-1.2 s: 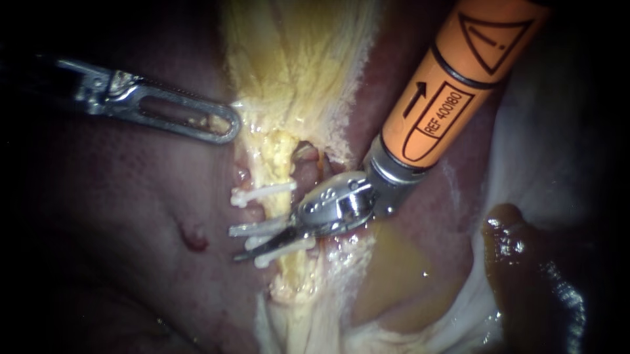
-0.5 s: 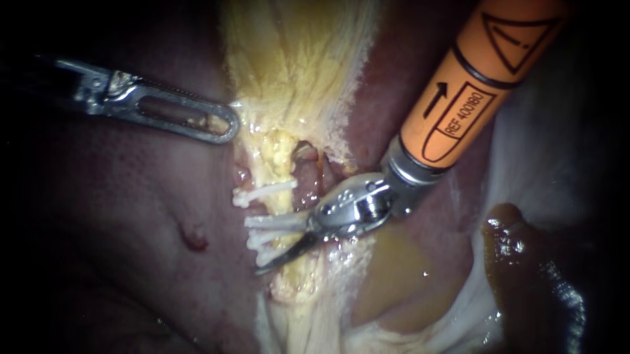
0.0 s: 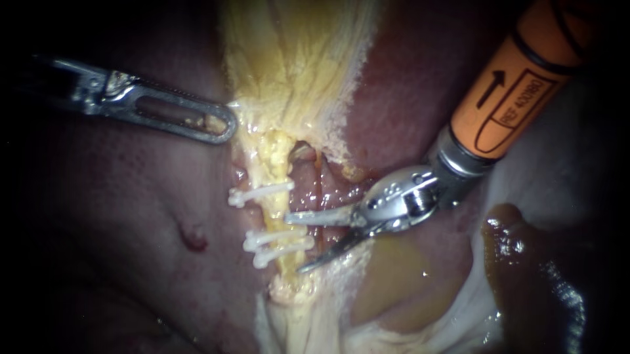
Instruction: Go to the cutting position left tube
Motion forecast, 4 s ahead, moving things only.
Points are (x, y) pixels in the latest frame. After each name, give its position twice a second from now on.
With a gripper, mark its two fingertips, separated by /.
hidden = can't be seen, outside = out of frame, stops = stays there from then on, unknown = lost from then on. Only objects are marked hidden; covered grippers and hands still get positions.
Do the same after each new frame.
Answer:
yellowish tube with three white clips: (278, 214) (277, 214) (276, 214) (275, 213) (273, 214) (267, 215) (261, 216) (259, 219) (258, 221)
right gripper: (285, 218)/(298, 270) (288, 206)/(296, 257) (289, 195)/(293, 244) (285, 190)/(288, 237) (268, 202)/(271, 249) (238, 210)/(241, 259) (206, 210)/(213, 260) (200, 215)/(208, 267) (195, 219)/(203, 272)

